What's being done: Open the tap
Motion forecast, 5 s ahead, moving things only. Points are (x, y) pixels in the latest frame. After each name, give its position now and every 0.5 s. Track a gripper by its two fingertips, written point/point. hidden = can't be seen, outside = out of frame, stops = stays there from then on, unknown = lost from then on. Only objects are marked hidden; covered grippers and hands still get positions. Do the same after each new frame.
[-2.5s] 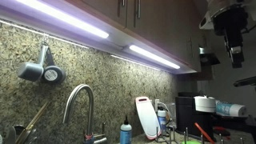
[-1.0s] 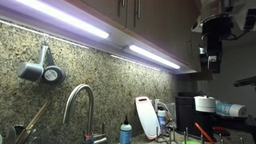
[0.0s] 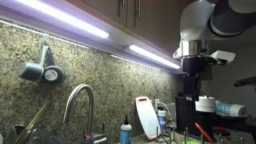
gripper: (194, 101)/(190, 107) (181, 101)/(173, 106) (179, 101)/(170, 106) (173, 108)/(166, 116) (166, 120)/(159, 131) (151, 112)/(141, 120) (148, 109)/(137, 117) (148, 113)/(137, 121) (142, 119)/(130, 127) (134, 120)/(122, 128) (128, 116)/(116, 124)

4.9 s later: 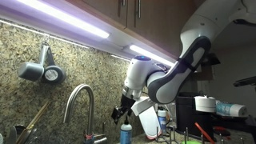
gripper: (128, 116)/(116, 123) (128, 117)/(116, 124) (125, 121)/(113, 130) (119, 121)/(107, 130) (114, 117)/(102, 125) (115, 118)/(102, 126) (115, 121)/(102, 130) (113, 117)/(100, 125) (112, 119)/(100, 127) (112, 120)/(100, 128) (112, 122)/(99, 130)

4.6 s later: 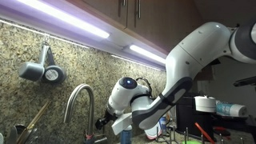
metal tap handle: (103, 132) (103, 132) (103, 132) (104, 132) (106, 133) (108, 133) (109, 133) (108, 134) (107, 134) (104, 136) (102, 138)
gripper: (112, 120)/(100, 128) (112, 122)/(99, 130) (110, 124)/(100, 131) (105, 128)/(103, 130) (105, 129)/(103, 130) (107, 129)/(106, 130) (109, 129)/(108, 129) (115, 126)/(106, 130) (118, 123)/(105, 129) (111, 128)/(98, 136) (109, 128)/(97, 138)

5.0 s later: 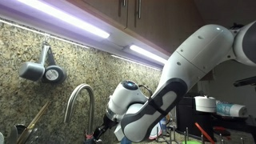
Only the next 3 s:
gripper: (109, 128)/(97, 138) (111, 122)/(100, 133) (116, 125)/(106, 137) (119, 128)/(109, 140) (106, 119)/(94, 133) (102, 110)/(88, 123) (106, 103)/(92, 113)

